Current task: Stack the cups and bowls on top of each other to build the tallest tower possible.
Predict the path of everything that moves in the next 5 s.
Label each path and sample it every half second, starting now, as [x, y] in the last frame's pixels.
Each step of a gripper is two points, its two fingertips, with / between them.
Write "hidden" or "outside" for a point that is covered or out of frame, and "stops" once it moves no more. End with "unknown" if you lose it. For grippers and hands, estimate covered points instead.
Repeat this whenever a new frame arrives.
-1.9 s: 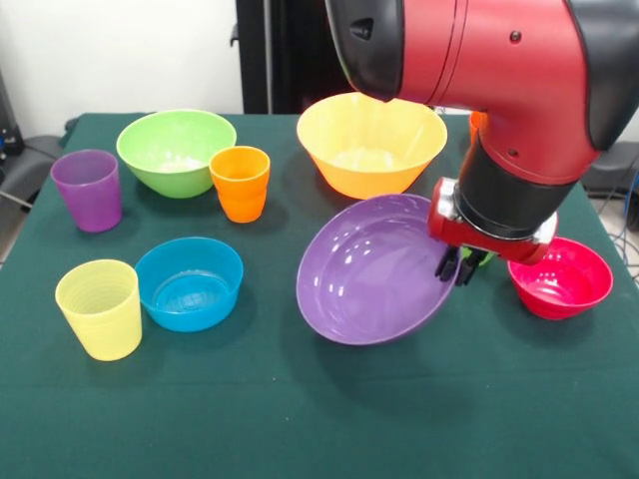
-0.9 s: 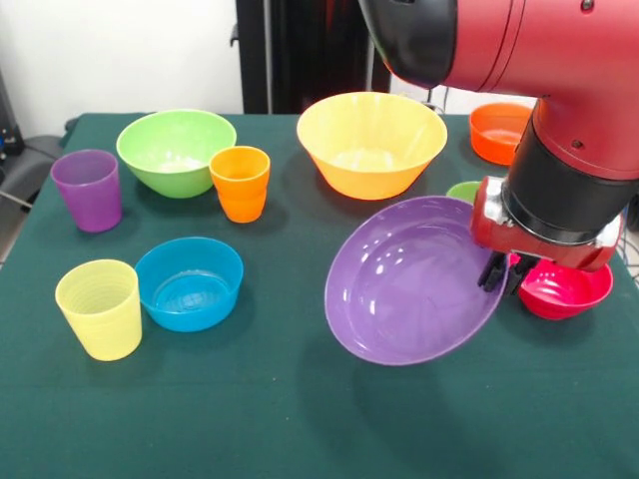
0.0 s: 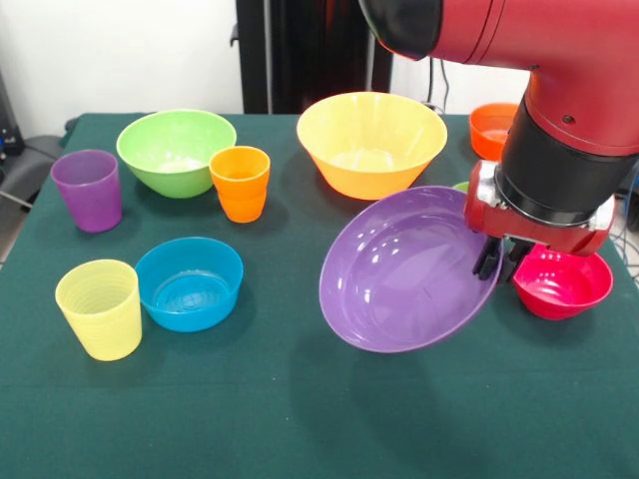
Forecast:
wide purple bowl: [410, 269] [409, 276] [404, 305] [402, 313] [401, 316] [395, 314] [390, 310] [393, 316] [397, 326] stops
gripper: [492, 283]/[492, 283] [490, 285]/[490, 285] [480, 315]/[480, 315] [476, 343]/[476, 343] [473, 350]/[473, 350] [469, 337]/[469, 337] [462, 324]/[462, 324] [468, 324]/[459, 322] [484, 328]/[443, 316] [480, 324]/[440, 312] [472, 296]/[432, 283]

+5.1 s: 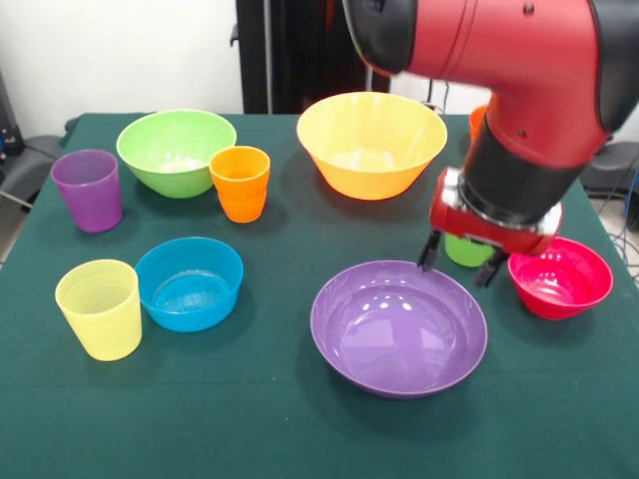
gripper: [473, 289]/[432, 276] [466, 238]/[422, 224] [393, 164]/[351, 148] [330, 159]/[290, 142] [342, 159]/[303, 145] [376, 97]/[341, 85] [375, 76]/[340, 66] [370, 86]/[335, 78] [377, 105]/[342, 97] [393, 120]/[359, 114] [394, 131]/[361, 126]

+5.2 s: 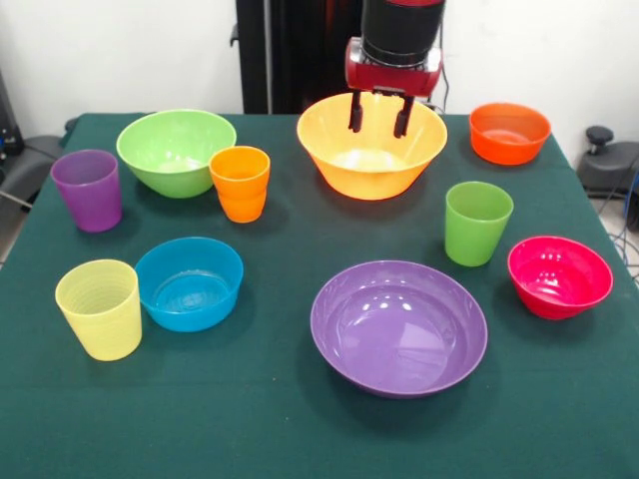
gripper: [395, 136]/[363, 132] [397, 135]/[364, 130] [396, 114]/[361, 109] [405, 89]/[368, 83] [420, 90]/[384, 85] [420, 90]/[384, 85] [419, 90]/[383, 84] [417, 92]/[382, 87] [417, 119]/[384, 114] [395, 147]/[364, 143] [386, 142]/[355, 136]

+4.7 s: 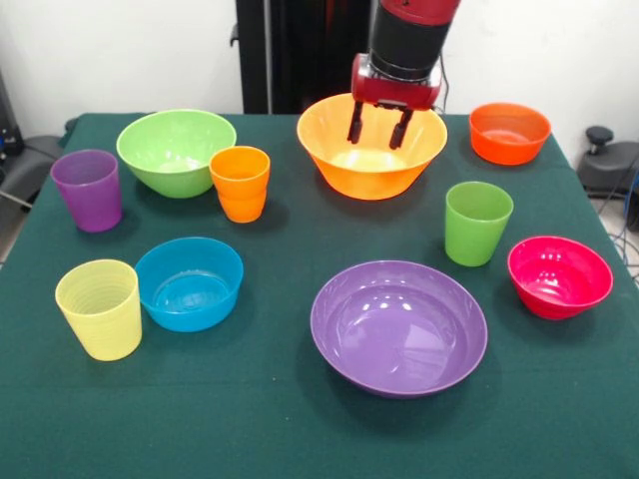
gripper: [391, 148]/[361, 144] [382, 133]/[352, 128] [379, 133]/[349, 127] [381, 133]/[350, 127] [387, 150]/[357, 145] [388, 149]/[358, 144] [384, 147]/[353, 142] [401, 145]/[370, 141] [438, 144]/[405, 142] [449, 136]/[415, 135] [464, 132]/[430, 131]

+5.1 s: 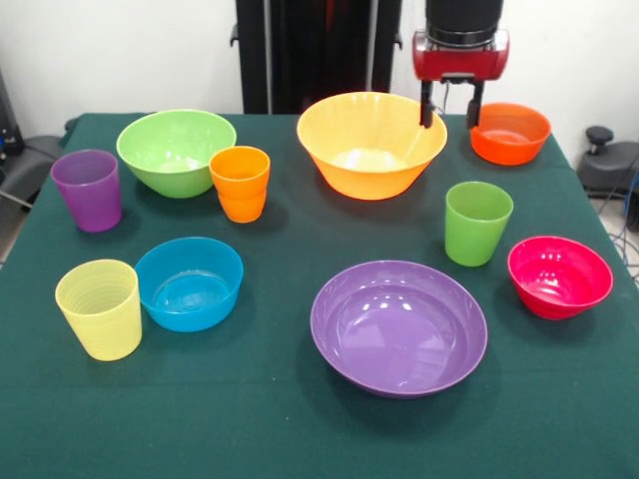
gripper: [467, 129]/[433, 129] [467, 121]/[434, 119] [431, 121]/[399, 117] [410, 124]/[380, 119] [402, 124]/[372, 118] [398, 122]/[368, 115] [400, 115]/[369, 108] [410, 108]/[380, 101] [424, 107]/[394, 101] [422, 111]/[392, 104] [420, 113]/[391, 107]

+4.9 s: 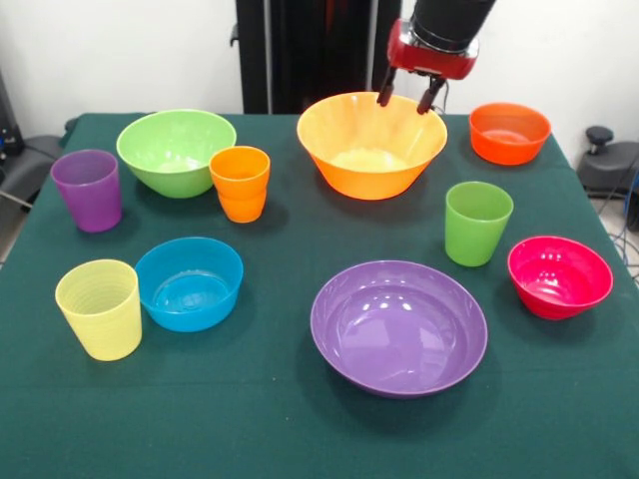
large yellow-orange bowl: [371, 145] [371, 145] [371, 145] [371, 145] [371, 145] [366, 145] [360, 145] [358, 145] [349, 144] [344, 144] [342, 144]
gripper: [418, 113]/[389, 107] [439, 118]/[409, 112] [465, 134]/[434, 130] [465, 135]/[435, 131] [451, 135]/[423, 130] [434, 143]/[407, 137] [422, 147]/[395, 140] [420, 145]/[394, 138] [407, 142]/[407, 142] stops

